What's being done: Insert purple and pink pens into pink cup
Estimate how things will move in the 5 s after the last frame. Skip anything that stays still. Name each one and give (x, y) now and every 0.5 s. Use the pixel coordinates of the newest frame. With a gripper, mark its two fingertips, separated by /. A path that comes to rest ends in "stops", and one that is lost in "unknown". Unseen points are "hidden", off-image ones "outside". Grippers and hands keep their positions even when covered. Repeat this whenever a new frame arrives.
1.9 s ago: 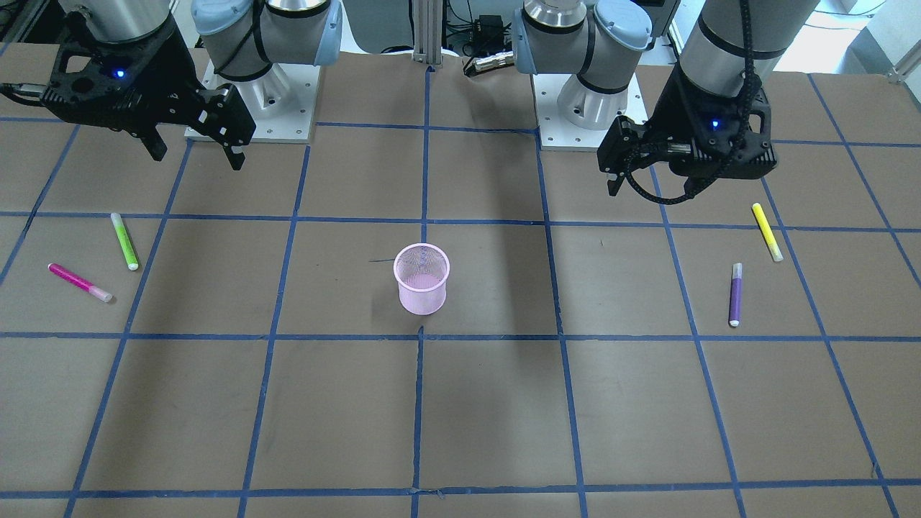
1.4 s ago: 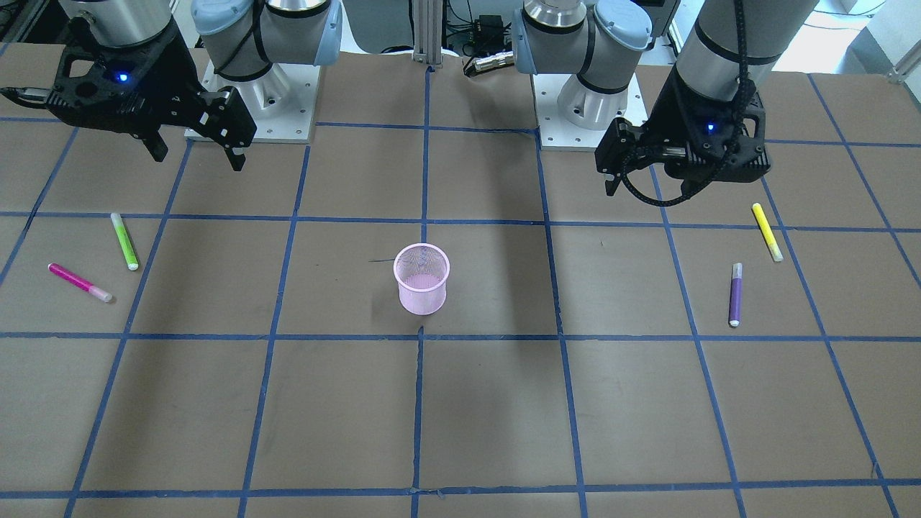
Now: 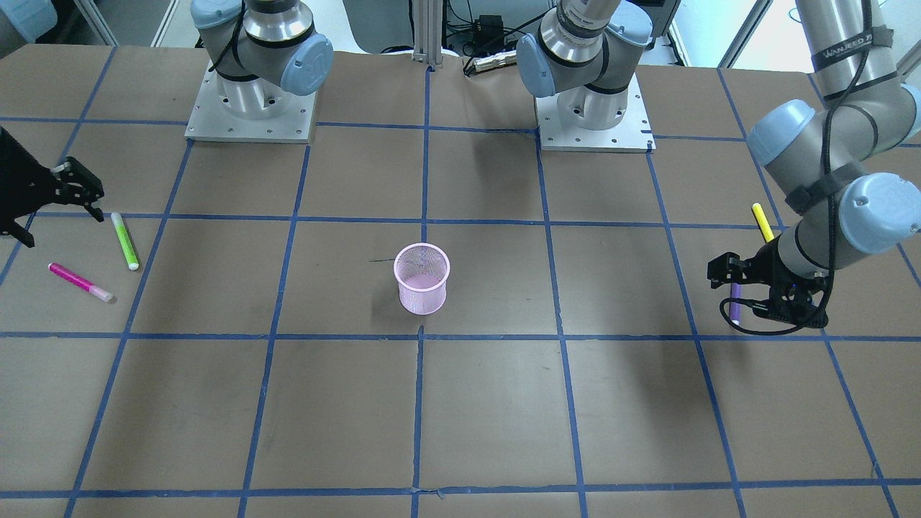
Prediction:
pink pen: (81, 282) (81, 282) (81, 282) (81, 282) (81, 282) (73, 285) (61, 291) (48, 297) (183, 295) (290, 287) (335, 274)
robot's left gripper: (765, 292)/(712, 282) (758, 310)/(710, 295) (748, 316)/(705, 300) (748, 317)/(706, 302) (750, 319)/(708, 304) (748, 319)/(711, 307) (743, 319)/(712, 308) (738, 318)/(714, 310) (734, 318)/(718, 312) (734, 317)/(725, 314) (750, 317)/(741, 314)
robot's right gripper: (101, 218)/(37, 241) (55, 232)/(3, 270) (54, 249)/(11, 289) (64, 257)/(26, 298) (79, 253)/(48, 291) (67, 261)/(54, 276) (22, 262)/(14, 270) (22, 287)/(15, 297) (169, 283)/(163, 293) (298, 258)/(294, 267) (329, 235)/(327, 244)

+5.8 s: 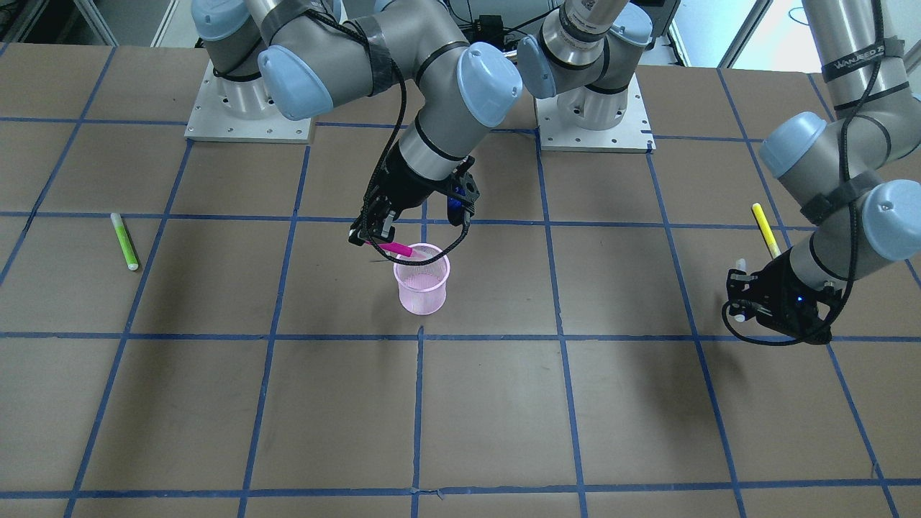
pink pen: (406, 253) (411, 261) (414, 267) stops
purple pen: (740, 289) (727, 293) (714, 294) (701, 292) (647, 281) (539, 261) (490, 267) (446, 274) (442, 276) (438, 277) (434, 279)
robot's left gripper: (736, 315)/(727, 311) (724, 317)/(715, 313) (714, 318)/(705, 313) (695, 311)/(685, 305) (639, 297)/(628, 290) (531, 277)/(521, 270) (439, 274)/(427, 269) (442, 293)/(431, 289) (443, 298)/(432, 295) (437, 299)/(426, 295) (432, 299)/(422, 296)
robot's right gripper: (358, 232)/(356, 241) (359, 239)/(358, 248) (367, 241)/(364, 256) (359, 227)/(345, 269) (271, 224)/(212, 256) (250, 226)/(177, 231) (247, 217)/(175, 217) (241, 198)/(167, 198) (241, 191)/(166, 191) stops

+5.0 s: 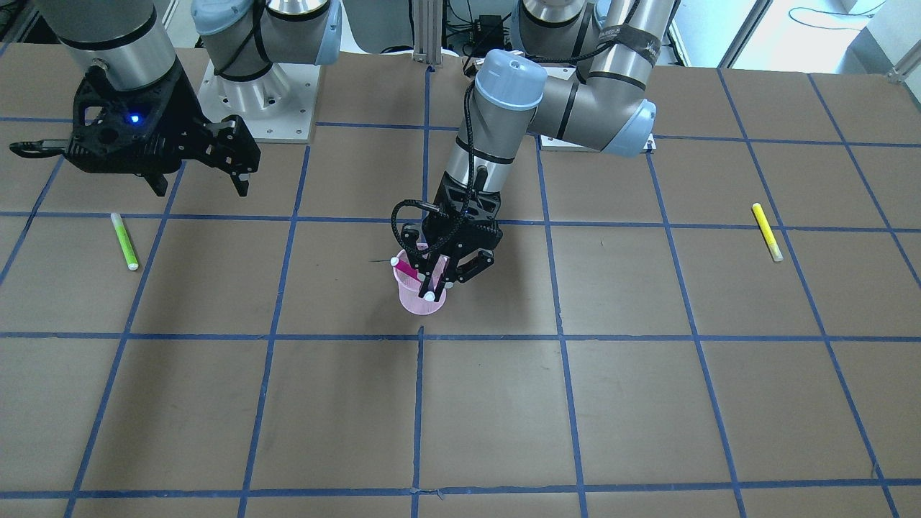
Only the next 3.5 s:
robot's left gripper: (433, 299)/(422, 296) (431, 296)/(421, 293) (441, 296)/(415, 289) (465, 305)/(425, 296) (554, 294)/(489, 286) (634, 218)/(565, 211) (644, 193)/(574, 188) (641, 194)/(572, 187)

